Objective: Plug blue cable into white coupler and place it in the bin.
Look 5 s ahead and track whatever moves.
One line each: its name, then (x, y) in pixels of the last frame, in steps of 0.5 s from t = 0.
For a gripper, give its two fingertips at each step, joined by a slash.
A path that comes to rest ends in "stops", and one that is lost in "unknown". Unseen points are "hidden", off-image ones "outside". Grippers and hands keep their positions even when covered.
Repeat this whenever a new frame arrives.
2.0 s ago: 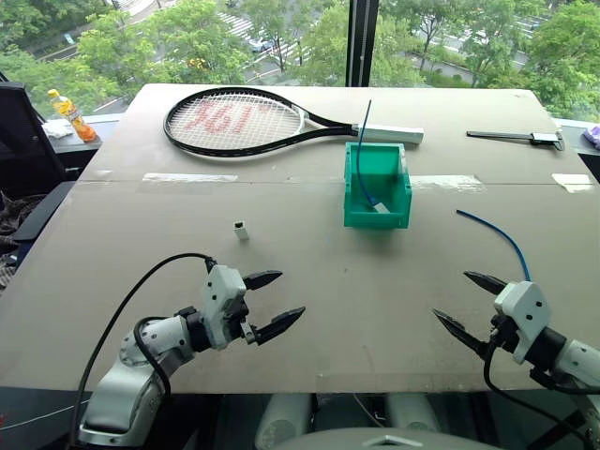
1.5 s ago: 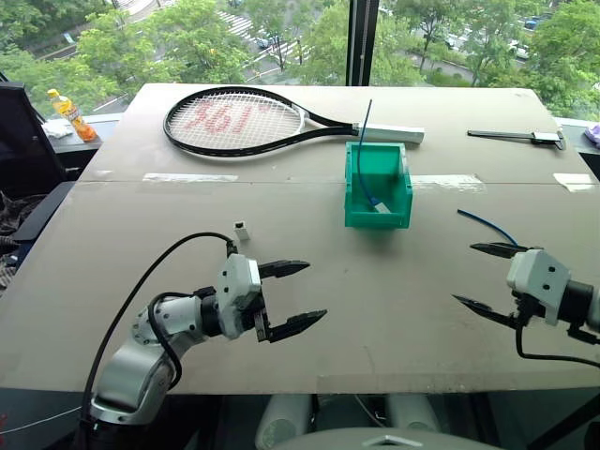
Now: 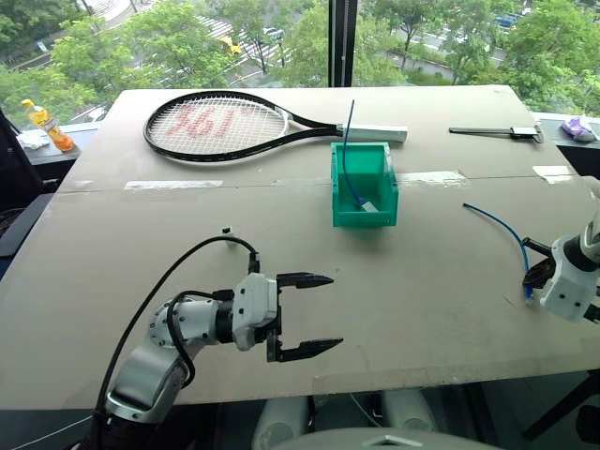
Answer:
blue network cable: (515, 236) (464, 243) (414, 250) (385, 253) (386, 249) (419, 253) (456, 233) (449, 229) (447, 222) (446, 214) (448, 215)
left gripper: (334, 280)/(343, 339) (317, 270)/(330, 321) (301, 259)/(316, 303) (299, 252)/(314, 287) (325, 258)/(331, 272) (357, 257)/(360, 266) (381, 239)/(383, 250) (353, 233)/(359, 245) (287, 223)/(300, 240) (220, 213)/(241, 235) (223, 214)/(239, 237)
right gripper: (526, 277)/(522, 284) (462, 256)/(459, 278) (398, 236)/(397, 273) (373, 233)/(368, 280) (413, 257)/(396, 303) (424, 282)/(397, 304) (403, 249)/(386, 252) (383, 234)/(380, 239) stops

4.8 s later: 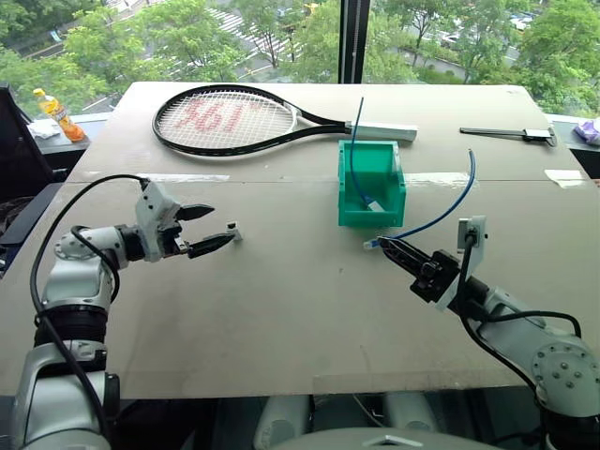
blue network cable: (446, 213) (450, 217) (463, 211) (415, 204) (367, 197) (322, 194) (312, 223) (299, 221) (289, 160) (307, 110) (333, 123)
small white coupler: (234, 231) (234, 231) (286, 229) (306, 241) (327, 254) (343, 264) (343, 264) (340, 267) (343, 225) (358, 183) (372, 184)
left gripper: (215, 208)/(235, 235) (235, 223)/(244, 239) (288, 225)/(294, 235) (308, 237)/(314, 248) (327, 249)/(333, 261) (343, 259)/(349, 271) (343, 260)/(349, 272) (340, 262)/(346, 274) (345, 222)/(351, 232) (364, 181)/(369, 188) (347, 175)/(359, 185)
right gripper: (381, 236)/(377, 239) (384, 239)/(381, 242) (397, 238)/(393, 242) (377, 241)/(375, 247) (358, 245)/(357, 252) (341, 247)/(340, 255) (344, 252)/(344, 260) (335, 247)/(335, 263) (369, 229)/(355, 255) (424, 236)/(397, 262) (450, 246)/(422, 268)

